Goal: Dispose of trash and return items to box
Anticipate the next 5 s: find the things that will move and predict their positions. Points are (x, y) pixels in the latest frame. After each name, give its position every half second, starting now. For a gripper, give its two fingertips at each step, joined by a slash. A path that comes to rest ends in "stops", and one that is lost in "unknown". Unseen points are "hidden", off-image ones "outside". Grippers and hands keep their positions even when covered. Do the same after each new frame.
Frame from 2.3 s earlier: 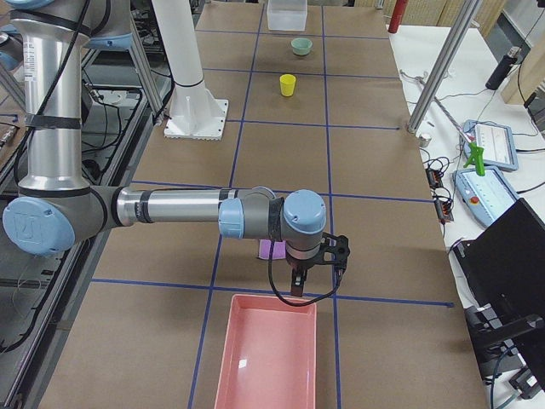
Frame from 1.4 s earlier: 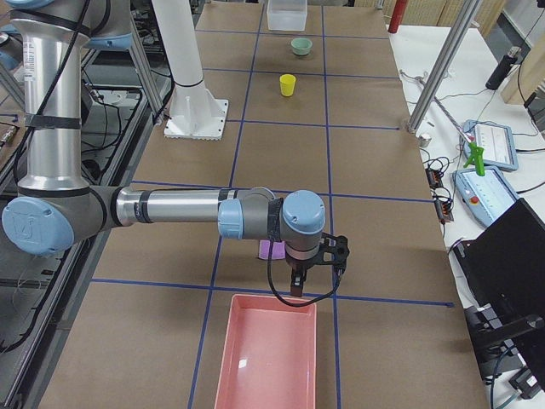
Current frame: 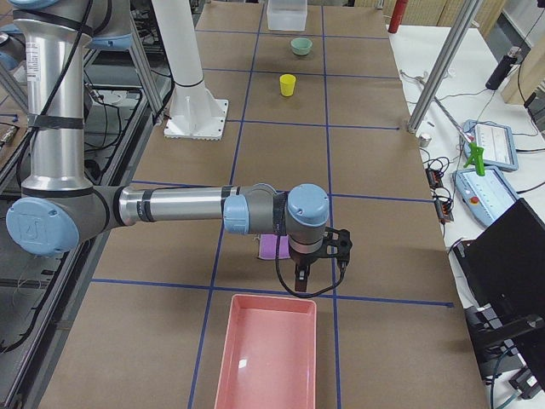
yellow cup: (288, 85) (288, 85) (288, 85) (288, 85) (288, 85) (288, 85) (289, 83) (292, 74) (295, 64) (299, 55) (305, 46)
robot's left gripper: outside outside (314, 4)/(316, 10) (306, 27)/(310, 31) (294, 55)/(298, 60) (287, 71)/(290, 77) (287, 78)/(289, 83) (289, 83)/(289, 85) (287, 74)/(287, 74) (301, 49)/(301, 49) (306, 42)/(307, 42)
robot's right gripper: (304, 256)/(301, 287) (305, 255)/(302, 286) (306, 251)/(303, 281) (306, 247)/(303, 277) (304, 246)/(302, 275) (303, 244)/(301, 273) (303, 244)/(301, 273) (302, 243)/(300, 273) (300, 224)/(300, 251) (289, 209)/(293, 231) (289, 216)/(295, 237)

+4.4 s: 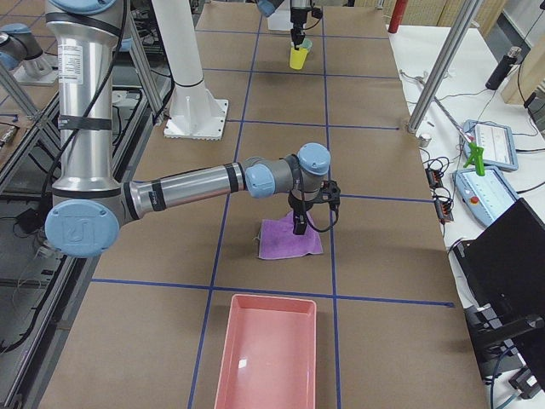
purple cloth: (290, 238) (290, 238) (290, 238) (292, 235) (297, 230) (302, 226) (307, 220) (309, 215) (305, 224) (297, 244) (291, 255)
yellow cup: (298, 57) (304, 48) (310, 38) (313, 30) (315, 23) (317, 16) (318, 7) hidden hidden (293, 4) (286, 9)
robot's left gripper: (298, 54)/(298, 54) (306, 43)/(306, 43) (309, 37)/(309, 37) (309, 34)/(310, 34) (310, 32)/(310, 33) (312, 24)/(313, 24) (315, 5)/(316, 5) outside outside (291, 3)/(291, 4) (289, 12)/(289, 13)
robot's right gripper: (292, 209)/(295, 232) (288, 216)/(294, 237) (290, 214)/(297, 234) (289, 218)/(296, 237) (291, 228)/(295, 236) (303, 222)/(303, 222) (311, 212)/(311, 212) (316, 200)/(316, 201) (315, 209)/(315, 210) (303, 232)/(303, 232) (296, 243)/(296, 244)

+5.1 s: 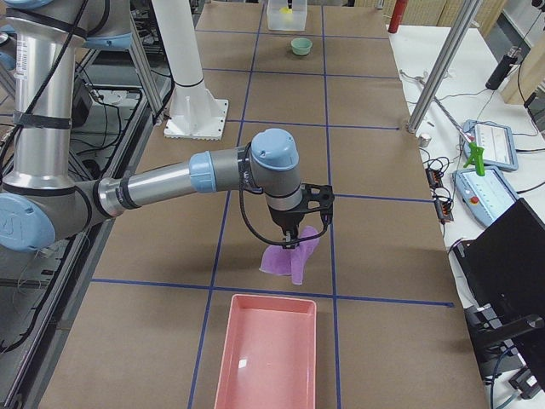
purple cloth: (290, 256) (278, 282) (266, 307) (256, 338) (257, 370) (264, 385) stops
light green bowl: (301, 46) (301, 46) (301, 46) (301, 46) (301, 46) (301, 46) (301, 46) (301, 46) (301, 45) (300, 31) (298, 17)
robot's left gripper: (289, 11)/(289, 14) (294, 3)/(293, 9) outside (312, 5)/(314, 10) (311, 13)/(313, 18) (309, 18)/(311, 24) (303, 28)/(305, 34) (298, 40)/(300, 46) (298, 47)/(298, 49) (296, 46)/(296, 46) (301, 23)/(301, 23)
robot's right gripper: (295, 245)/(295, 245) (284, 264)/(284, 265) (269, 298)/(269, 298) (258, 329)/(258, 329) (263, 372)/(263, 373) (281, 354)/(281, 379) (299, 295)/(297, 331) (309, 267)/(306, 301) (312, 261)/(309, 294) (308, 259)/(306, 292) (304, 261)/(300, 294)

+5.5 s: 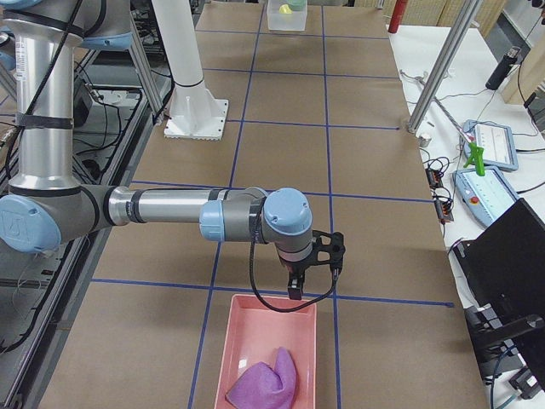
yellow cup: (285, 10) (285, 11) (284, 11) (284, 12) (288, 22) stops
light green bowl: (296, 3) (293, 5) (289, 6) (285, 8) stops
robot's left gripper: (293, 3)/(294, 3) outside outside outside outside outside outside outside stops

